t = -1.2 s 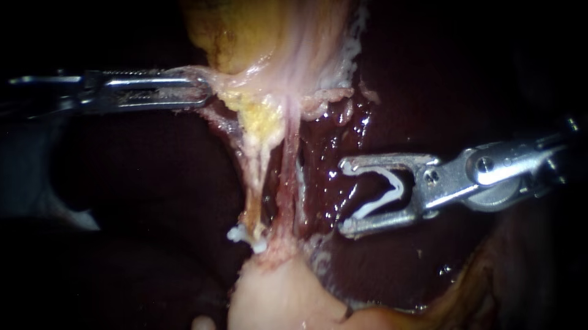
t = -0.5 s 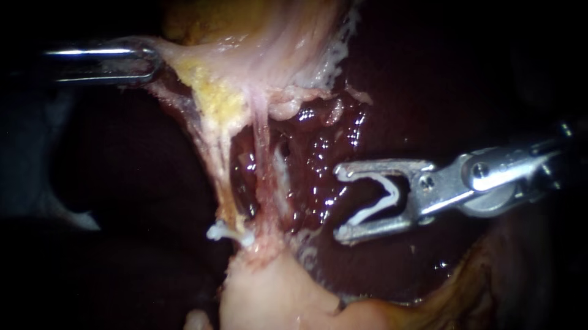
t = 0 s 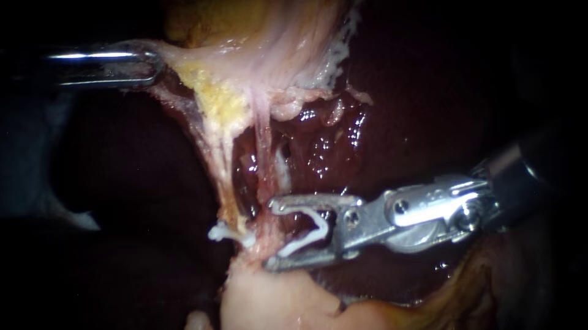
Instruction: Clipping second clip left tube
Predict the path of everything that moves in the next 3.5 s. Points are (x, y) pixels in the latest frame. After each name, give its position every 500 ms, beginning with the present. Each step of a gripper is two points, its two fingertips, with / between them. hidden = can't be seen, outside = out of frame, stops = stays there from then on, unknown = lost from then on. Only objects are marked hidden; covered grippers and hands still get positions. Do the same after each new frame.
white surgical clip: (305, 229) (288, 219) (271, 208) (252, 225) (234, 242) (215, 259) (210, 262) (208, 263)
gallbladder with attached tubes: (246, 76) (247, 77) (248, 77) (247, 80) (247, 84) (246, 87) stops
right gripper: (271, 204)/(266, 266) (256, 197)/(252, 254) (241, 189)/(238, 242) (221, 205)/(218, 260) (200, 222)/(199, 279) (180, 238)/(179, 297) (177, 254)/(176, 284) (175, 263)/(175, 277)

